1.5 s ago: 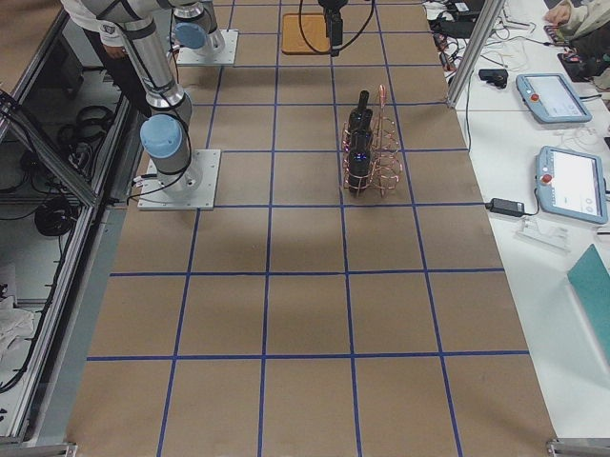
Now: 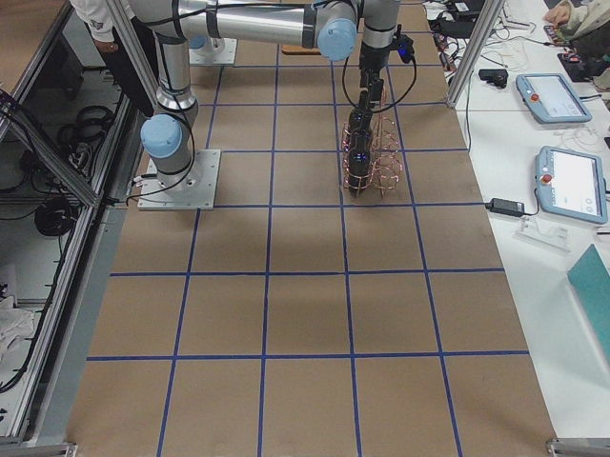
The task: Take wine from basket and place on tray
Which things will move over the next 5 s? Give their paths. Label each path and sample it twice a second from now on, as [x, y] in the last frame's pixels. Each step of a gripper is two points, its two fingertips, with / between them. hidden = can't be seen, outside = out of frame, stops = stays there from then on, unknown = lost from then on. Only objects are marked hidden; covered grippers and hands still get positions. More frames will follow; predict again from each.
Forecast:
dark wine bottle: [360, 146] [360, 146] [360, 146] [360, 145] [360, 140] [360, 135] [356, 124] [346, 105] [333, 86] [320, 67] [315, 64]
robot's right gripper: [364, 91]/[370, 110] [367, 103]/[374, 122] [365, 109]/[371, 126] [365, 117]/[370, 128] [366, 119]/[369, 128] [366, 115]/[368, 122] [358, 93]/[361, 100] [345, 70]/[348, 77] [323, 41]/[323, 47] [317, 34]/[316, 39] [317, 35]/[316, 41]

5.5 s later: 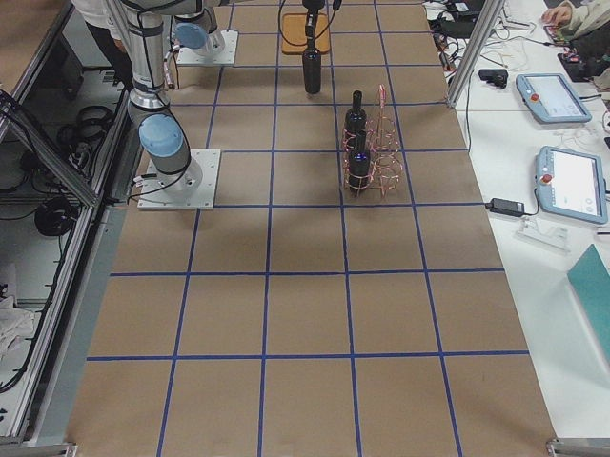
dark wine bottle: [312, 66] [309, 70] [309, 71] [309, 72] [309, 72] [309, 72] [310, 69] [311, 66] [309, 38] [307, 14] [305, 8]
robot's left gripper: outside outside outside outside [325, 1]/[330, 12] [310, 32]/[312, 45] [309, 39]/[310, 48] [312, 36]/[312, 41] [312, 10]/[312, 16] outside outside
robot's right gripper: [312, 38]/[310, 43] [309, 42]/[308, 47] [312, 35]/[308, 46] [326, 28]/[324, 45] [331, 46]/[333, 64] [331, 54]/[334, 72] [332, 50]/[335, 69] [335, 49]/[338, 68] [335, 49]/[338, 68] stops

